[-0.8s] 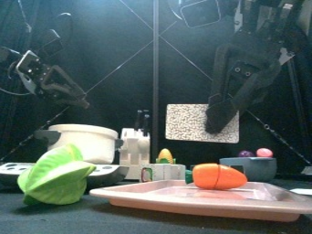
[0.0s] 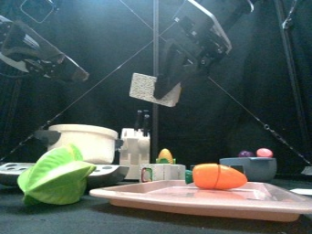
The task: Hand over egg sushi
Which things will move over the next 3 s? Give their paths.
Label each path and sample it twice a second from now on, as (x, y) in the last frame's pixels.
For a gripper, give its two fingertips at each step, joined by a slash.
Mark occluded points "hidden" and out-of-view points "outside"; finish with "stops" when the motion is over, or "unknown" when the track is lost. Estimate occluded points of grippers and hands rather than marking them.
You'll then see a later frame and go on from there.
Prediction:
egg sushi toy: (156, 90) (139, 82) (136, 83) (133, 85) (130, 86) (130, 88) (129, 89)
robot's left gripper: (85, 71)/(58, 53) (103, 71)/(77, 55) (120, 78)/(99, 64) (128, 83)/(109, 70) (127, 83)/(112, 73) stops
robot's right gripper: (158, 87)/(170, 90) (144, 77)/(156, 84) (133, 79)/(146, 86) (133, 81)/(146, 88) (132, 81)/(146, 88) (133, 85)/(148, 92) (135, 92)/(154, 99)

